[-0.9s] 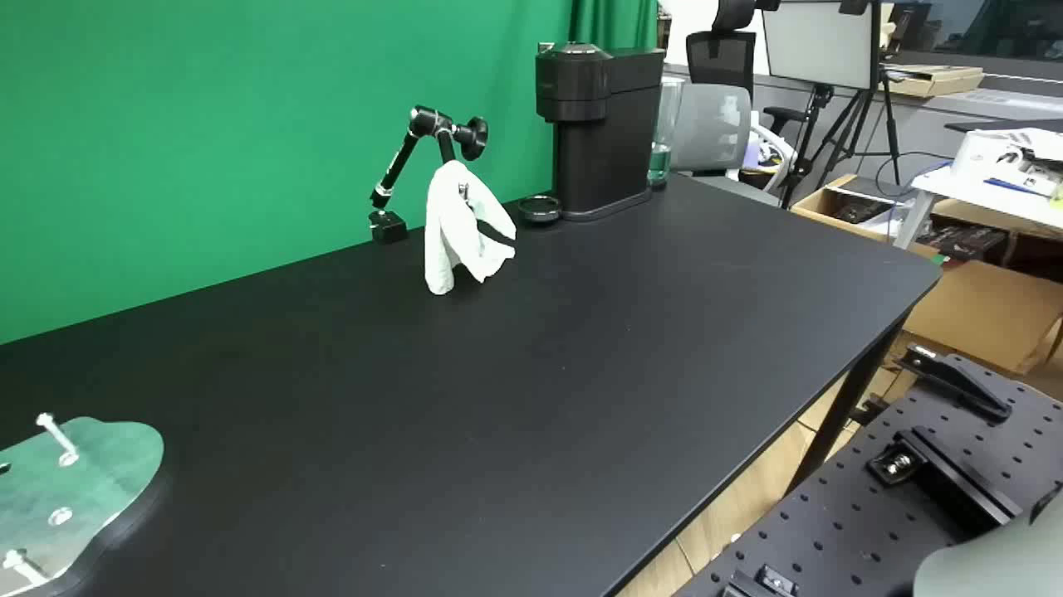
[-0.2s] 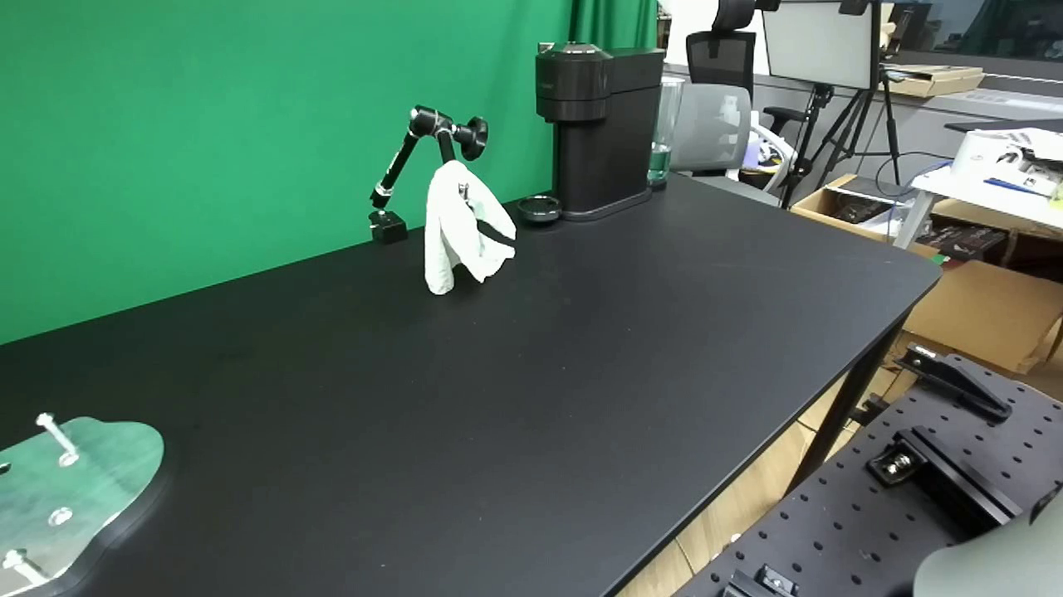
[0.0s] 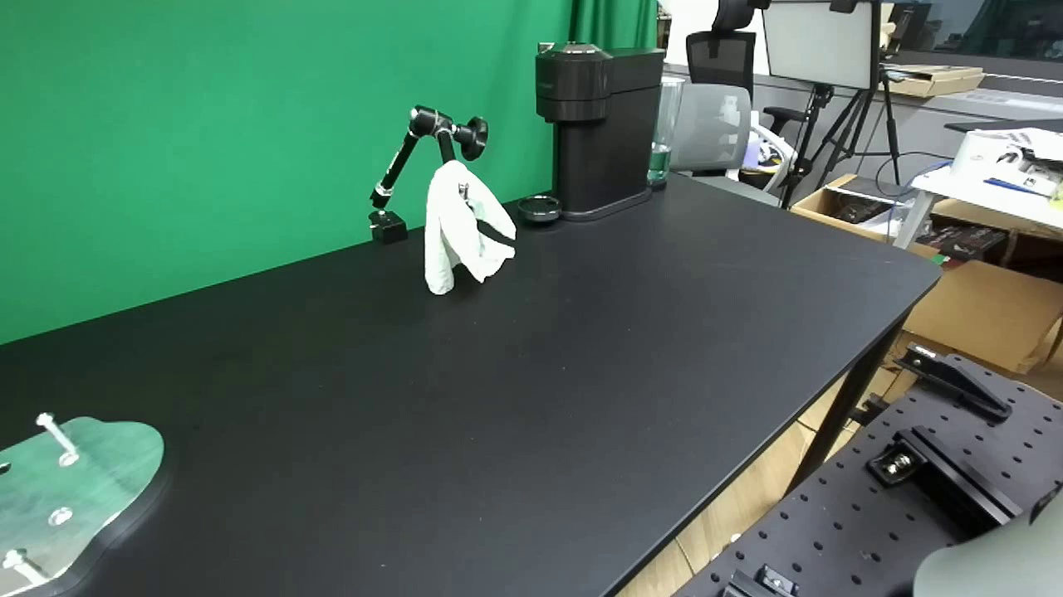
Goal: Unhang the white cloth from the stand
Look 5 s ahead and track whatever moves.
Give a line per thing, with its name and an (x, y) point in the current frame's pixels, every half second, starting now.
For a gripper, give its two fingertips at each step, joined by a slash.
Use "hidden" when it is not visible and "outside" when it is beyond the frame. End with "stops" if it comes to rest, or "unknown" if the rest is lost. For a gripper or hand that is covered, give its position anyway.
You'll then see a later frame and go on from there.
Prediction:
black robot gripper: (761, 7)/(842, 8) (663, 41)/(726, 36) (590, 90)/(631, 73) (589, 107)/(607, 84) (588, 125)/(583, 95) (561, 143)/(549, 111) (529, 160)/(513, 129) (516, 166)/(507, 131) (519, 195)/(508, 159) (507, 207)/(495, 173) (492, 201)/(483, 181)

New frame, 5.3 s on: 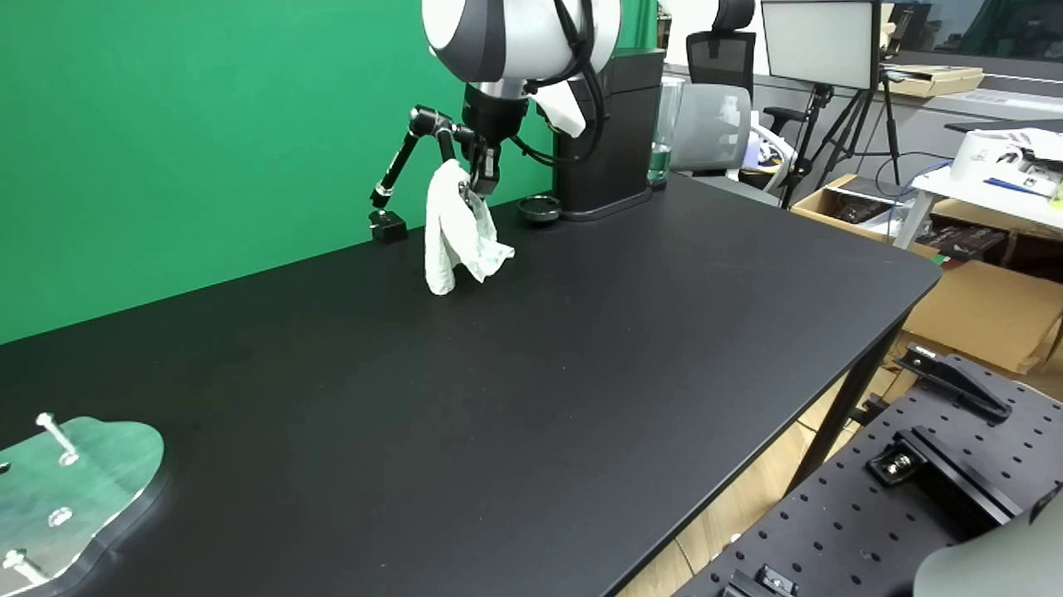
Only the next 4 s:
white cloth: (462, 231) (460, 231) (497, 230) (536, 229) (575, 229) (632, 305) (610, 304) (596, 303) (597, 311)
black robot gripper: (482, 192)/(477, 184) (483, 197)/(480, 189) (540, 195)/(536, 186) (600, 193)/(596, 182) (661, 191)/(656, 179) (650, 210)/(647, 199) (605, 214)/(604, 203) (581, 220)/(584, 203) (577, 232)/(586, 205)

